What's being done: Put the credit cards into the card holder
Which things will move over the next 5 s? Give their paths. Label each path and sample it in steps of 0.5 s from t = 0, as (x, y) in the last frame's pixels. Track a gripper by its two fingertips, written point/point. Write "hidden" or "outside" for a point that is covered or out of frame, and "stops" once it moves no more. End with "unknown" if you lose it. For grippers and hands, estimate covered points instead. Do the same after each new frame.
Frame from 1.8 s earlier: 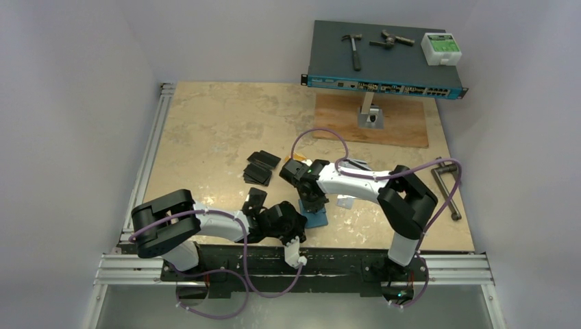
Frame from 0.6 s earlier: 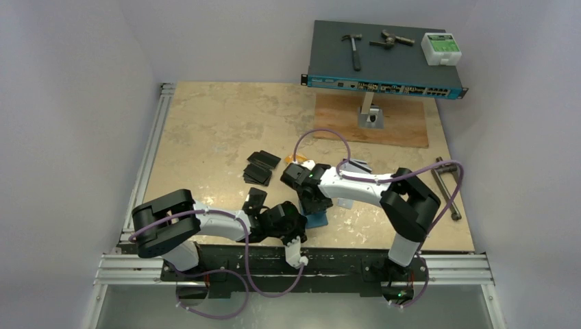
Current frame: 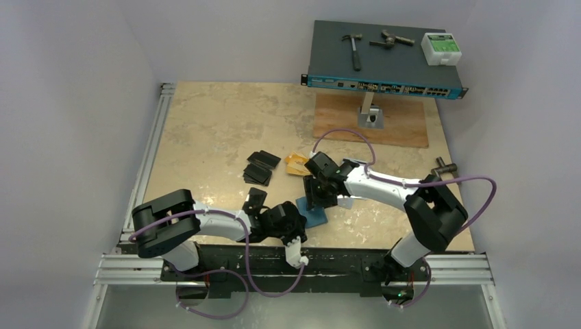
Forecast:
robot's right gripper: (306, 209)/(319, 208) (299, 195)/(311, 194) (306, 211)/(315, 209) (305, 204)/(316, 201) (310, 206)/(312, 206) (311, 206)/(312, 205) (307, 208)/(308, 208) (306, 203)/(314, 200) (308, 201)/(318, 198) (312, 205)/(315, 204) (311, 205)/(312, 205)

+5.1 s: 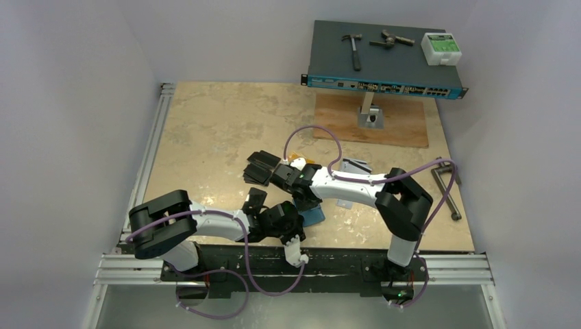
blue card holder: (310, 211) (310, 211) (310, 211) (310, 211) (310, 211) (310, 211) (310, 211) (310, 211) (298, 207) (275, 218) (297, 223)
robot's left gripper: (301, 220)/(299, 221) (301, 220)/(299, 221) (301, 220)/(299, 221) (301, 220)/(299, 221) (301, 220)/(299, 221) (301, 220)/(299, 221) (299, 216)/(292, 222) (271, 205)/(265, 214) (243, 174)/(245, 187) (238, 168)/(242, 181) (231, 163)/(243, 187)
robot's right gripper: (309, 206)/(310, 206) (310, 207)/(311, 207) (309, 208)/(310, 207) (309, 209)/(310, 208) (310, 211)/(311, 210) (309, 213)/(310, 212) (308, 213)/(309, 212) (306, 212)/(310, 211) (292, 213)/(304, 209) (264, 217)/(277, 216) (285, 219)/(308, 214)

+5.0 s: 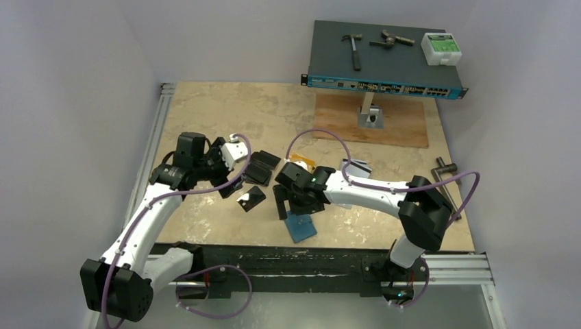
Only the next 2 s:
robot's left gripper: (229, 162)/(242, 185) (204, 145)/(227, 161) (200, 149)/(224, 155) stops
robot's right gripper: (283, 217)/(309, 212) (301, 163)/(330, 162) (376, 138)/(403, 147) (377, 140)/(403, 148) (378, 143)/(405, 151)

